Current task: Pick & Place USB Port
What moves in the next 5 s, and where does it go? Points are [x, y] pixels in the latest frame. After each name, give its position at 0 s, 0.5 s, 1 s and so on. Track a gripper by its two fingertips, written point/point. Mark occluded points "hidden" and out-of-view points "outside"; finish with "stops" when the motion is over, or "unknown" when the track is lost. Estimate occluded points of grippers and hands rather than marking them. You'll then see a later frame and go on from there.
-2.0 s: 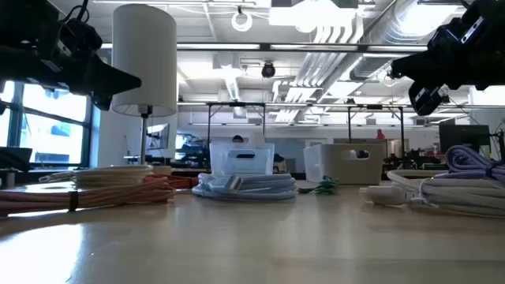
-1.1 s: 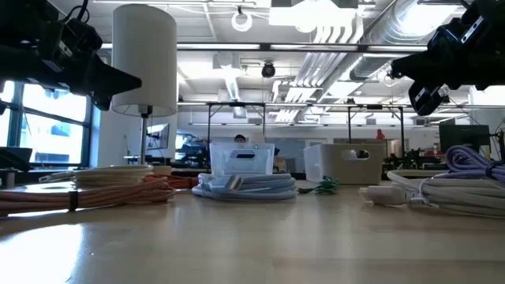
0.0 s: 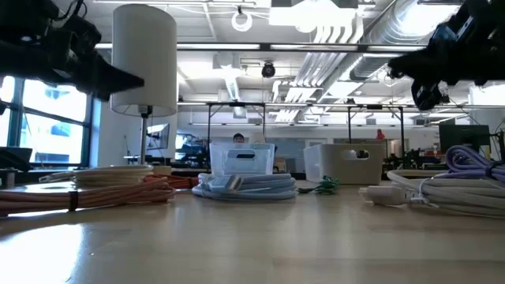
robot's left gripper: [142, 80]/[142, 80] outside [154, 14]/[154, 13] [161, 35]/[160, 35] [161, 36]/[161, 36] [159, 21]/[159, 21] [162, 15]/[162, 15] [163, 19]/[163, 19] [163, 19]/[163, 19] [163, 18]/[163, 18] [164, 23]/[164, 23]
robot's right gripper: [389, 61]/[388, 62] outside [363, 14]/[362, 18] [353, 49]/[351, 54] [395, 51]/[379, 57] [437, 79]/[414, 85] [462, 157]/[435, 152] [473, 165]/[444, 161] [471, 182]/[441, 179] [465, 201]/[437, 197] [450, 197]/[447, 196]

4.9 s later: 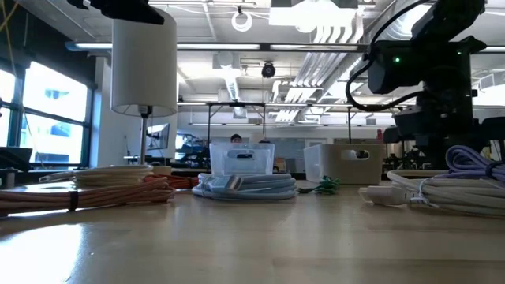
black bundled cable: hidden hidden [402, 95] [339, 68] [324, 94] [340, 119] hidden hidden hidden hidden hidden
robot's left gripper: [163, 21]/[163, 21] [164, 24]/[164, 24] [166, 27]/[166, 27] [166, 28]/[166, 28] [170, 38]/[170, 38] [171, 41]/[171, 41] [170, 43]/[170, 43] [169, 42]/[169, 42] [136, 47]/[136, 47] [124, 56]/[118, 54] [121, 103]/[107, 100]
robot's right gripper: [453, 199]/[450, 198] [419, 163]/[417, 163] [376, 88]/[376, 89] [311, 59]/[312, 60] [314, 92]/[315, 92] [333, 124]/[334, 124] [326, 131]/[335, 132] [289, 101]/[297, 109] [266, 27]/[264, 46] outside/[280, 20] outside/[305, 10]

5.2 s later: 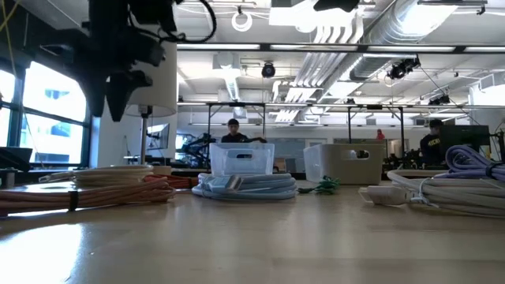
cream coiled cable: [104, 177] [104, 177] [104, 177] [104, 177] [104, 177] [105, 177] [128, 153] [179, 94] [226, 58] [246, 67] [250, 105]
robot's left gripper: [115, 120]/[98, 116] [121, 145]/[106, 145] [127, 150]/[115, 152] [119, 154]/[113, 156] [116, 173]/[107, 177] [103, 187]/[96, 191] [105, 183]/[105, 183] [169, 100]/[169, 100] [242, 31]/[242, 31] [248, 61]/[248, 61] [254, 104]/[254, 103]
robot's right gripper: outside/[315, 10] [338, 6]/[332, 19] [344, 3]/[337, 16] [346, 4]/[338, 17] [346, 4]/[339, 17] [346, 4]/[339, 17] [345, 3]/[338, 16] [343, 3]/[337, 16] stops

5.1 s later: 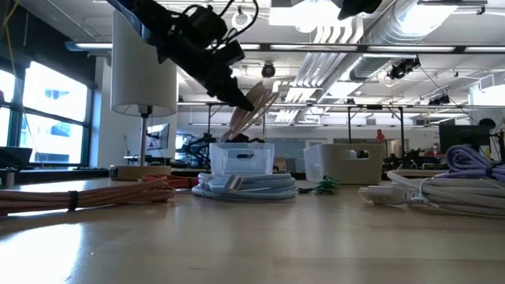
cream coiled cable: [251, 112] [249, 118] [252, 128] [252, 135] [249, 138] [248, 142] [248, 152] [248, 157] stops
robot's left gripper: [252, 109]/[252, 109] [246, 117]/[246, 117] [245, 119]/[245, 119] [244, 120]/[244, 120] [243, 119]/[245, 118] [238, 121]/[239, 121] [238, 122]/[241, 121] [270, 80]/[271, 75] outside outside outside
robot's right gripper: [344, 7]/[339, 20] [345, 8]/[339, 20] [345, 8]/[339, 20] [345, 8]/[339, 20] [345, 7]/[340, 20] [345, 8]/[340, 21] [345, 8]/[340, 21] [348, 8]/[342, 21] [354, 2]/[346, 17] outside/[356, 13] outside

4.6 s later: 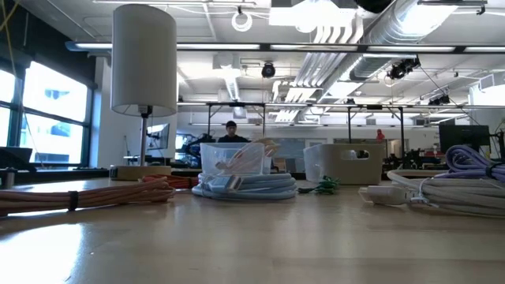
purple bundled cable: [478, 164] [478, 164] [478, 164] [478, 164] [478, 164] [479, 164] [484, 164] [488, 169] [465, 120] [397, 26] [345, 27]
robot's left gripper: outside outside outside [94, 9]/[94, 9] [96, 9]/[96, 9] [95, 4]/[95, 4] outside outside outside [137, 16]/[137, 16] [131, 42]/[131, 42]
robot's right gripper: outside/[367, 5] outside outside outside/[495, 34] outside/[441, 82] outside outside outside [469, 135]/[464, 134] [342, 25]/[341, 25] [321, 36]/[322, 36]

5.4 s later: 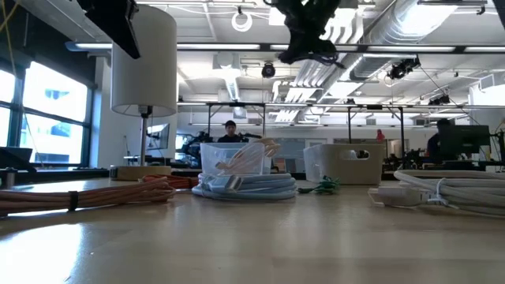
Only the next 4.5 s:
purple bundled cable: [311, 54] [310, 96] [324, 124] [339, 141] [345, 149] [347, 154] stops
robot's left gripper: [137, 57]/[137, 57] [112, 65]/[112, 65] [89, 95]/[89, 95] [92, 102]/[92, 102] [97, 102]/[97, 102] [97, 103]/[97, 103] [128, 93]/[128, 93] [101, 21]/[101, 21] outside outside
robot's right gripper: [289, 62]/[290, 62] [293, 101]/[294, 101] [311, 123]/[311, 123] [322, 140]/[323, 141] [323, 142]/[326, 144] [306, 132]/[316, 140] outside/[274, 19] outside outside outside

